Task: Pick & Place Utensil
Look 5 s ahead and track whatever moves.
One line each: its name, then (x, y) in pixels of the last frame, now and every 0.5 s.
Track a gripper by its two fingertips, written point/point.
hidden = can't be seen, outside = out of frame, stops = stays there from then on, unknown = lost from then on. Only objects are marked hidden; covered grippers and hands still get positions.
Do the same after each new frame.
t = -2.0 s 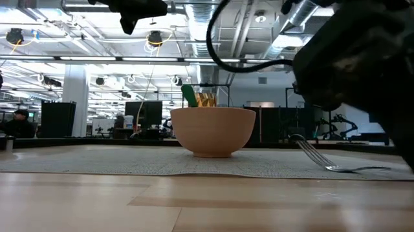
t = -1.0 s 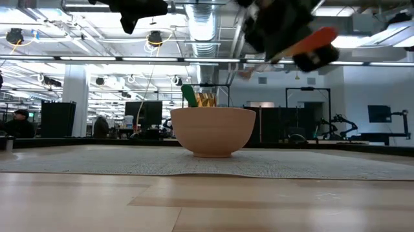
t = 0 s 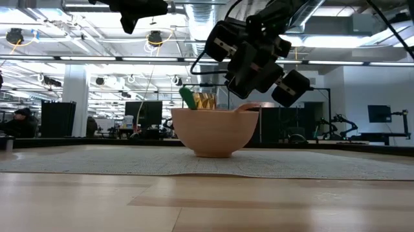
orange-handled fork: (230, 121) (226, 111) stops
amber drinking glass: (202, 120) (202, 120) (202, 120) (202, 120) (202, 120) (202, 120) (202, 120) (198, 119) (189, 126) (182, 134) (183, 134)
left gripper: (167, 6)/(167, 12) (167, 6)/(167, 12) (172, 12)/(172, 17) (181, 21)/(180, 26) (190, 35)/(189, 39) (201, 66)/(204, 64) (194, 92)/(205, 89) (192, 94)/(199, 93) (188, 72)/(191, 71) (176, 74)/(180, 73) (159, 114)/(172, 112)
right gripper: (230, 89)/(245, 98) (225, 55)/(244, 64) (238, 34)/(255, 41) (260, 32)/(269, 37) (277, 32)/(280, 35) (272, 37)/(274, 40) (265, 44)/(267, 48) stops

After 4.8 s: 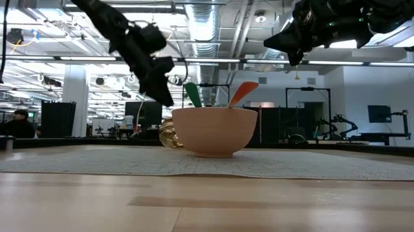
amber drinking glass: (182, 134) (185, 134) (185, 134) (189, 126) (173, 122) (151, 119) (142, 118) (151, 118) (161, 118) (166, 118) (165, 118)
pink bowl: (214, 132) (214, 132) (214, 132) (221, 132) stops
grey woven placemat: (207, 161) (207, 161) (207, 161) (215, 161) stops
left gripper: (166, 106)/(173, 104) (148, 128)/(171, 123) (145, 131)/(175, 127) (171, 117)/(181, 115) (159, 110)/(163, 109) (136, 106)/(140, 105) (128, 101)/(131, 100) (140, 96)/(144, 94) (153, 90)/(156, 88) (143, 80)/(146, 79) (99, 65)/(103, 65)
right gripper: (263, 43)/(265, 46) (263, 43)/(265, 46) (263, 43)/(265, 46) (263, 43)/(265, 46) (263, 44)/(265, 47) (263, 44)/(265, 47) (263, 46)/(265, 49) (261, 50)/(263, 53) (260, 54)/(262, 57) (258, 56)/(260, 59) (254, 56)/(256, 60)

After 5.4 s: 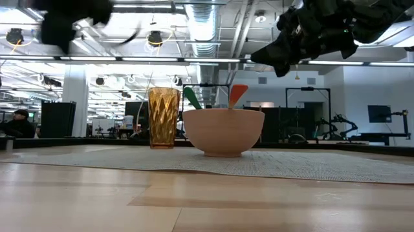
yellow straw: hidden hidden hidden hidden hidden (137, 40) (164, 49) (172, 74) (170, 84) (168, 95) (168, 95)
left gripper: (63, 53)/(68, 53) outside outside outside outside (142, 3)/(145, 2) (162, 8)/(165, 7) (170, 32)/(172, 30) (149, 23)/(151, 21) (129, 15)/(130, 12) (101, 26)/(103, 20)
right gripper: (250, 56)/(252, 60) (244, 53)/(246, 57) (244, 53)/(246, 57) (244, 54)/(246, 58) (244, 54)/(246, 58) (244, 54)/(246, 58) (244, 54)/(246, 58) (248, 53)/(250, 57) (270, 49)/(270, 54) (291, 45)/(290, 50) (315, 26)/(311, 35)

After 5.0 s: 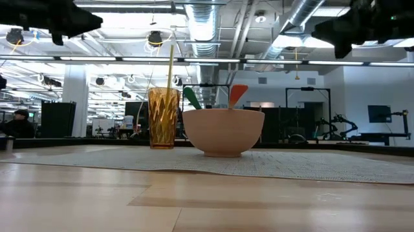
left gripper: (101, 26)/(103, 20) (110, 49)/(112, 44) (111, 52)/(113, 47) (113, 55)/(115, 50) (115, 60)/(116, 55) (116, 64)/(118, 59) stops
right gripper: (315, 26)/(311, 35) (323, 27)/(318, 36) (328, 22)/(321, 31) (332, 20)/(324, 29) stops

